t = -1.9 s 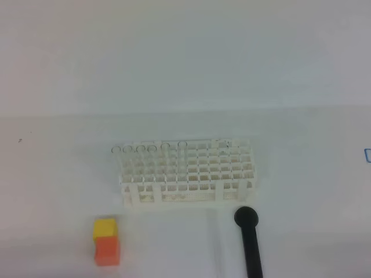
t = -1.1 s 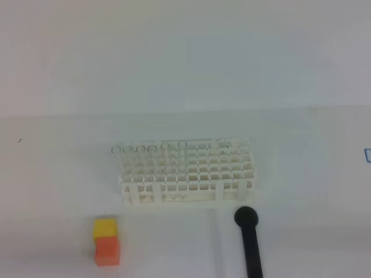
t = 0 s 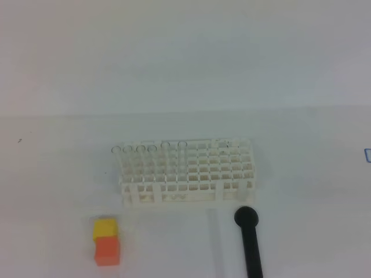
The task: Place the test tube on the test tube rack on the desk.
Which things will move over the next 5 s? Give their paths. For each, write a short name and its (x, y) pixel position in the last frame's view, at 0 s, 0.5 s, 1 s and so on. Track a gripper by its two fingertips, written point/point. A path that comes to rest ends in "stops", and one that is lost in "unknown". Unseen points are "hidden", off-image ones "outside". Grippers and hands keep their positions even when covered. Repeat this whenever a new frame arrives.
clear glass test tube: (216, 246) (216, 246) (216, 246) (216, 246) (216, 246) (216, 246) hidden hidden hidden hidden (159, 105)
left gripper: outside (53, 242)/(57, 251) (142, 222)/(147, 228) (207, 238)/(220, 246) (203, 241)/(228, 245) (196, 247)/(223, 250) (193, 249)/(210, 252) (190, 252)/(198, 253) (189, 251)/(197, 252) (177, 210)/(187, 213) (144, 148)/(160, 152)

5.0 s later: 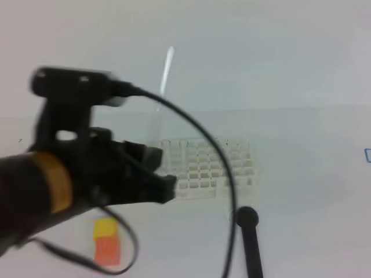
clear glass test tube: (159, 105) (129, 109) (102, 104) (99, 101) (101, 101) (101, 101) (100, 100) (97, 100) (114, 86) (179, 30) (212, 61)
left gripper: (144, 148)/(160, 152) (121, 153)/(139, 160) (105, 151)/(123, 156) (103, 148)/(121, 153) (103, 148)/(121, 153) (102, 147)/(120, 153) (101, 146)/(119, 152) (99, 145)/(118, 151) (87, 143)/(119, 151) (0, 115)/(13, 119) (0, 158)/(8, 164)
right gripper: outside (368, 144)/(370, 131) (292, 148)/(297, 132) (160, 113)/(177, 88) (99, 73)/(127, 47) (76, 59)/(102, 39) (74, 59)/(91, 46) (72, 60)/(87, 48) (89, 45)/(104, 34) (161, 0)/(176, 0) (193, 28)/(210, 20)

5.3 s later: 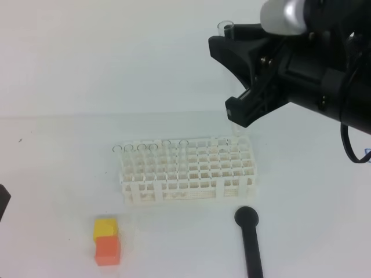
clear glass test tube: (232, 79) (231, 77) (230, 76) (218, 81) (203, 89) (198, 102) (199, 119) (200, 136) (202, 141) (200, 144) (195, 142)
right gripper: (212, 45)/(230, 32) (212, 42)/(230, 29) (212, 39)/(230, 26) (200, 44)/(217, 32) (186, 51)/(202, 40) (183, 67)/(198, 57) (188, 87)/(202, 81) (192, 108)/(206, 104) (194, 115)/(208, 112) (193, 119)/(206, 116) (186, 117)/(199, 113)

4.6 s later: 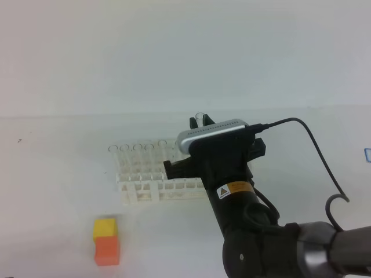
clear glass test tube: (200, 145) (194, 142) (186, 137) (178, 133) (178, 134) (184, 135) (185, 138) (180, 136) (176, 130) (180, 134) (181, 140)
right gripper: (192, 120)/(206, 116) (184, 116)/(198, 112) (175, 111)/(189, 107) (165, 105)/(179, 101) (164, 108)/(178, 103) (172, 108)/(186, 104) (174, 112)/(188, 108) (169, 109)/(182, 105) (164, 102)/(178, 98) (169, 107)/(183, 103) (172, 116)/(186, 112)

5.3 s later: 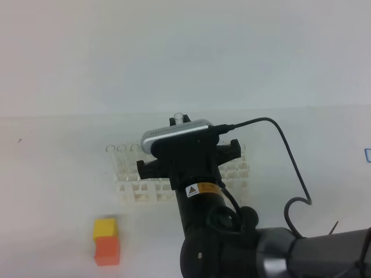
clear glass test tube: (180, 144) (182, 146) (184, 150) (185, 154) (186, 160) (186, 162) stops
right gripper: (172, 120)/(185, 116) (173, 123)/(187, 119) (176, 128)/(189, 125) (177, 132)/(191, 130) (178, 139)/(191, 136) (182, 130)/(196, 128) (196, 84)/(218, 82) (211, 37)/(240, 37) (231, 1)/(266, 0) (267, 5)/(299, 0) (282, 3)/(301, 0)

